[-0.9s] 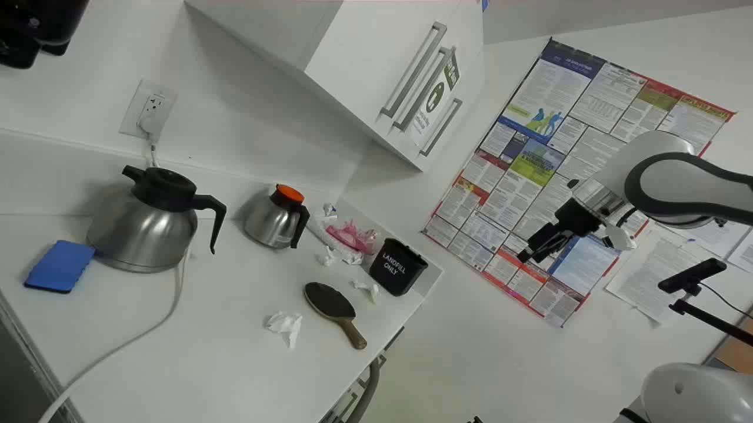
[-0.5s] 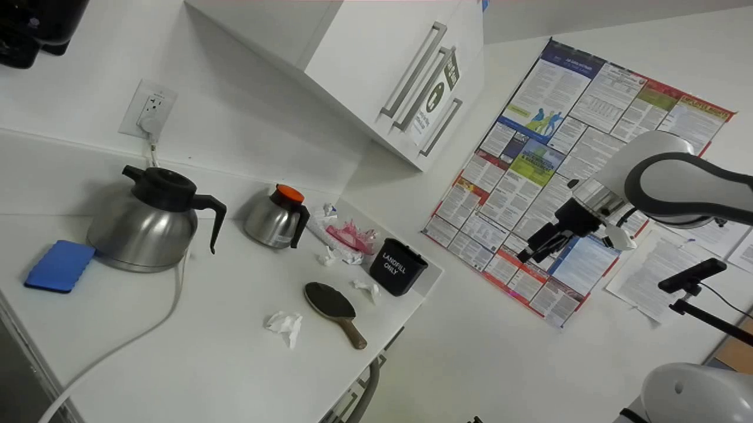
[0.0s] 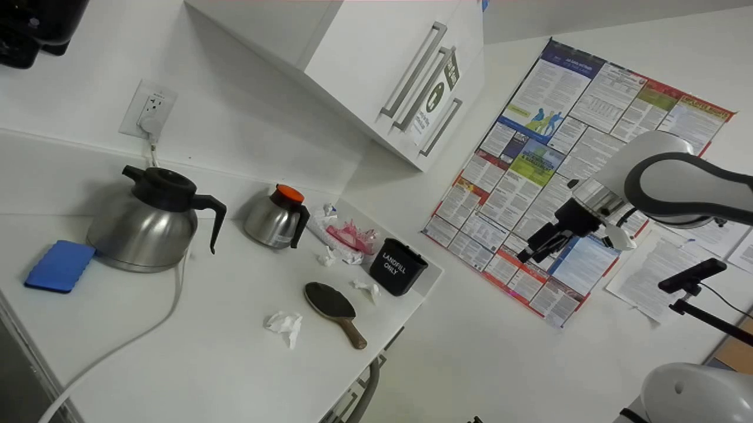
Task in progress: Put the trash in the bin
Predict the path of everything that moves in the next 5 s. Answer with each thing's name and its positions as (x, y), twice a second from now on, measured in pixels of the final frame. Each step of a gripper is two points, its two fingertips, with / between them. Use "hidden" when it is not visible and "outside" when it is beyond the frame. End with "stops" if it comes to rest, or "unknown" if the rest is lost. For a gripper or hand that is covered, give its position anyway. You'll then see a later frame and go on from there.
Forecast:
gripper: (533, 258)/(520, 259) (507, 253)/(492, 253) (471, 266)/(456, 266) (469, 267)/(454, 267) (457, 261)/(441, 262) (431, 266)/(415, 268) (412, 268)/(396, 270) (398, 277)/(382, 281) (390, 286)/(374, 290) (382, 289)/(375, 290) (376, 288)/(376, 288)

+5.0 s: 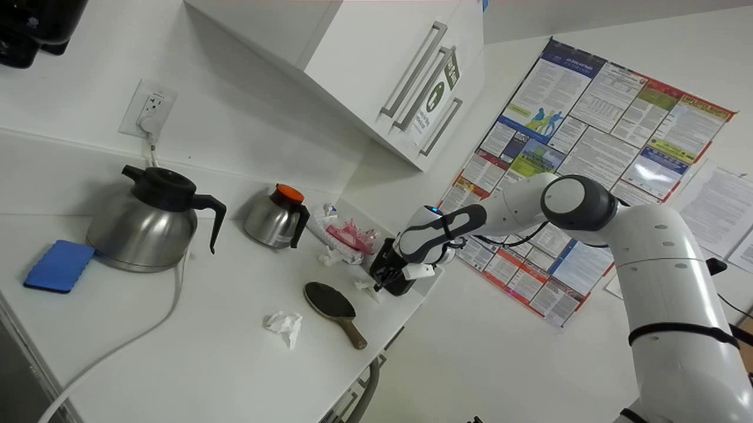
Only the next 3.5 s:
crumpled white tissue: (371, 290) (390, 259) (431, 229) (430, 235) (429, 239) hidden hidden hidden
gripper: (376, 288)/(376, 288) (394, 256)/(394, 256) (434, 226)/(434, 226) (440, 230)/(440, 230) (431, 242)/(431, 242) (431, 246)/(429, 245) (436, 245)/(423, 242) (439, 245)/(422, 240)

